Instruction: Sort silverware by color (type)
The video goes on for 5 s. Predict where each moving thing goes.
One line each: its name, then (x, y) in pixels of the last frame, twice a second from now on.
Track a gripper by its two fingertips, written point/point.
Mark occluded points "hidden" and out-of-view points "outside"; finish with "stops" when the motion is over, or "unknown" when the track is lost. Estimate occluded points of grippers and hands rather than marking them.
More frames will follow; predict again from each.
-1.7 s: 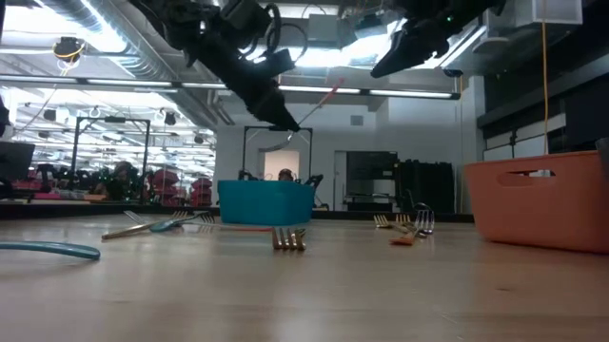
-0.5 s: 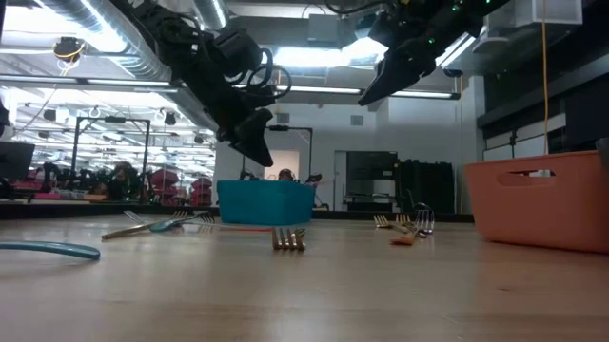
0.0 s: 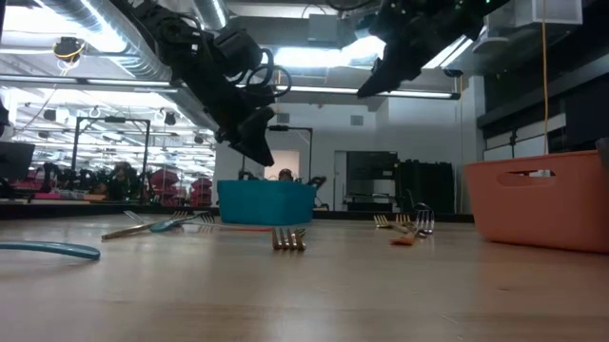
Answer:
copper-gold fork: (402, 223) (402, 223) (402, 223) (402, 223) (402, 223) (402, 223) (402, 223) (404, 224) (406, 224) (405, 211) (399, 178)
orange plastic basket: (550, 201) (550, 201) (550, 201) (550, 201) (550, 201) (547, 196) (543, 188) (543, 189) (544, 190) (544, 193) (543, 198)
robot's left gripper: (269, 164)/(272, 164) (270, 164)/(273, 163) (281, 158)/(284, 157) stops
robot's right gripper: (362, 89)/(359, 93) (363, 75)/(357, 80) (364, 114)/(356, 119) (391, 158)/(382, 157) (398, 195)/(389, 193) (408, 225)/(398, 222) (409, 230)/(398, 227) (409, 230)/(398, 228) (403, 229)/(403, 229) (405, 224)/(404, 224) (394, 190)/(394, 190)

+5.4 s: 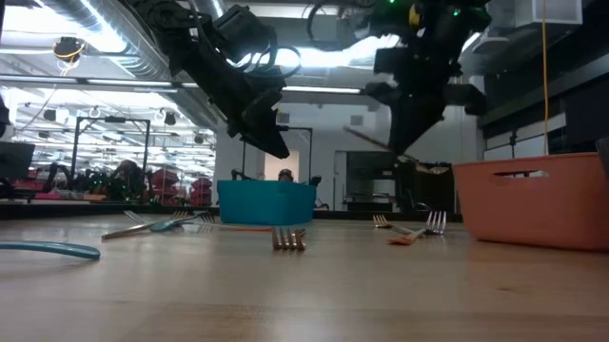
copper-gold fork: (395, 151) (414, 122) (451, 112) (495, 108) hidden hidden hidden hidden hidden hidden hidden
robot's right gripper: (393, 152)/(392, 152) (410, 122)/(410, 121) (451, 113)/(451, 113) (512, 124)/(511, 124) (530, 174)/(529, 174) (541, 196)/(540, 195) (549, 198)/(533, 193) (551, 199)/(531, 192) (534, 173)/(514, 168) (485, 83)/(467, 82) (427, 79)/(414, 79)

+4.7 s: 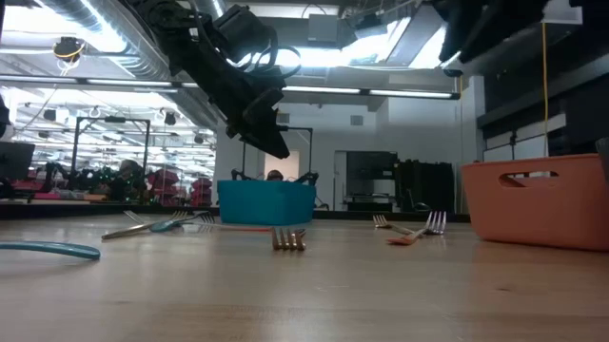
silver fork with orange handle: (420, 231) (420, 231) (420, 231) (420, 231) (420, 231) (420, 231) (420, 232) (426, 232) (425, 230) (408, 214) (385, 177)
orange plastic basket: (548, 202) (548, 202) (548, 202) (555, 202) (564, 202) stops
robot's left gripper: (284, 156)/(287, 155) (284, 156)/(288, 155) (285, 156)/(288, 155) (285, 156)/(288, 155) (285, 156)/(288, 155) (285, 156)/(288, 155) (285, 155)/(288, 155) (285, 155)/(288, 154) (287, 154)/(290, 153) (299, 139)/(302, 137) (284, 128)/(286, 127)
robot's right gripper: (455, 62)/(440, 61) (406, 103)/(394, 104) (399, 177)/(387, 175) (426, 209)/(410, 206) (431, 215)/(415, 211) (424, 223)/(408, 219) (433, 242)/(415, 238) (432, 244)/(420, 241) (427, 243)/(426, 242) (409, 218)/(409, 218) (392, 183)/(392, 183)

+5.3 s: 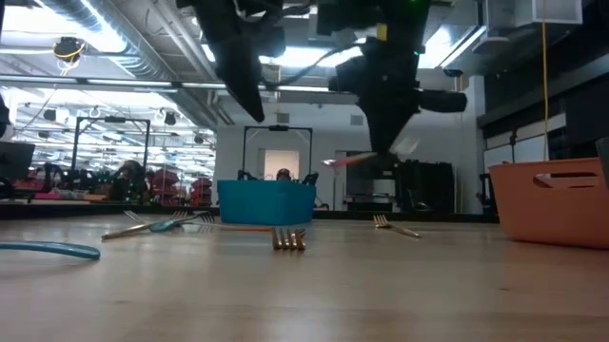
silver fork with orange handle: (373, 155) (343, 129) (307, 115) (308, 108) (296, 102) (274, 84) (268, 80) (265, 79) (263, 77) stops
robot's left gripper: (260, 121)/(260, 119) (269, 101)/(269, 96) (274, 99)/(275, 94) (258, 94)/(260, 89) (236, 81)/(238, 75) (255, 72)/(259, 64) (255, 72)/(259, 65) (261, 71)/(265, 64) (255, 76)/(259, 70) (253, 77)/(257, 71) (244, 82)/(248, 75)
robot's right gripper: (377, 155)/(376, 155) (345, 130)/(345, 129) (312, 114)/(312, 114) (314, 108)/(314, 108) (305, 100)/(305, 100) (283, 84)/(283, 84) (278, 78)/(278, 78) (276, 78)/(276, 78) stops

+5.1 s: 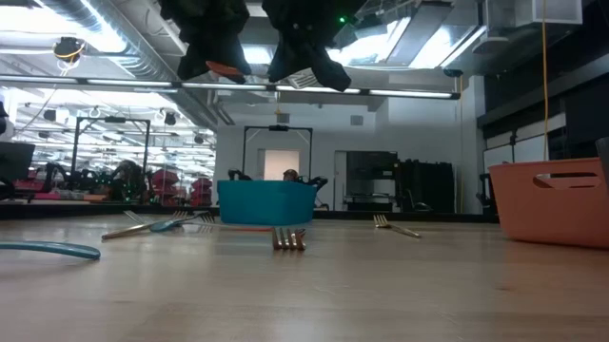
silver fork with orange handle: (262, 75) (261, 77) (261, 77) (254, 92) (247, 107) (242, 131) (248, 175) (262, 174) (261, 176) (258, 184) (260, 191)
robot's left gripper: (244, 82)/(248, 75) (246, 79)/(247, 78) (247, 78)/(247, 78) (247, 81)/(247, 81) (227, 104)/(227, 104) (227, 134)/(227, 134) (231, 180)/(232, 180) (249, 175)/(250, 175) (248, 176)/(249, 176) (237, 179)/(241, 179) (239, 179)/(244, 178)
robot's right gripper: (273, 75)/(273, 75) (273, 75)/(273, 75) (274, 76)/(273, 75) (277, 78)/(275, 72) (302, 88)/(300, 82) (360, 86)/(358, 82) (382, 116)/(380, 114) (374, 137)/(372, 135) stops

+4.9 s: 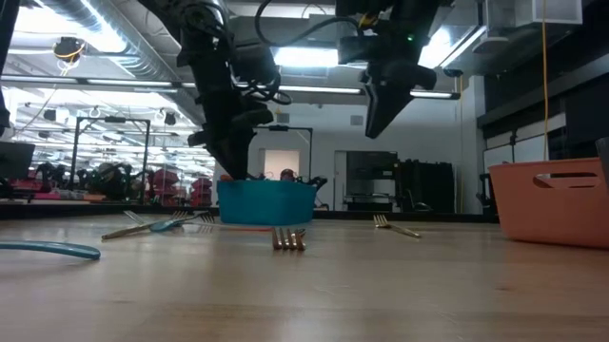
gold fork: (396, 227) (396, 227) (396, 227) (396, 227) (396, 223) (395, 216) (398, 193) (413, 111) (459, 64) (512, 91) (539, 128)
robot's left gripper: (238, 179)/(243, 178) (243, 168)/(248, 167) (249, 155)/(253, 153) stops
robot's right gripper: (370, 137)/(369, 135) (374, 143)/(371, 142) (387, 185)/(378, 182) (391, 220)/(383, 217) (392, 235)/(384, 233) (389, 235)/(389, 235) (380, 200)/(380, 200) (389, 109)/(389, 109) (470, 55)/(470, 55) (535, 115)/(535, 115) (578, 172)/(578, 172)

